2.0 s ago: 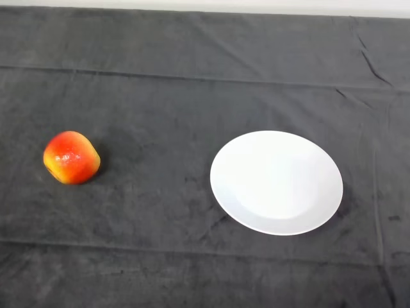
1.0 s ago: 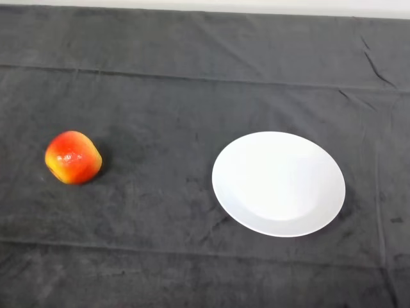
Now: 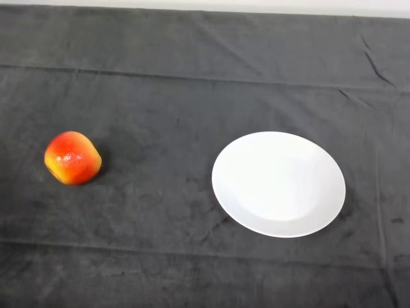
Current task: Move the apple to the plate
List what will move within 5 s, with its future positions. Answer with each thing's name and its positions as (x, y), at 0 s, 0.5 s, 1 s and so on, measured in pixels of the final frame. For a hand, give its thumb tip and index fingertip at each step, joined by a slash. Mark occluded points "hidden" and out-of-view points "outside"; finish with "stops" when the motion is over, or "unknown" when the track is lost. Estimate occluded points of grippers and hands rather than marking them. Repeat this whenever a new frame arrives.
red-yellow apple: (72, 158) (72, 158) (72, 158) (72, 158) (77, 158) (78, 158) (95, 162) (101, 156) (129, 126) (177, 124) (223, 126)
black robot hand: outside outside (81, 151)/(0, 48) (116, 169)/(18, 50) (124, 205)/(48, 97) (124, 204)/(52, 100) (120, 189)/(98, 128) (125, 184)/(106, 122) (150, 157)/(135, 90) (194, 156)/(184, 87) (237, 160)/(236, 90)

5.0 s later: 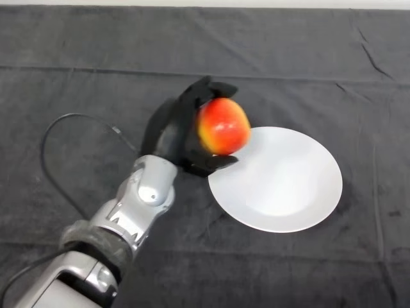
red-yellow apple: (223, 126) (268, 148) (283, 176) (281, 178) (272, 164) (270, 171) (263, 166) (261, 169) (259, 163) (261, 165) (261, 166)
black robot hand: (237, 160)/(236, 90) (278, 184)/(290, 112) (288, 212)/(309, 144) (286, 214)/(307, 146) (286, 214)/(293, 104) (248, 195)/(245, 68) (202, 137)/(152, 0) (108, 150)/(5, 5) (22, 153)/(0, 26) outside outside

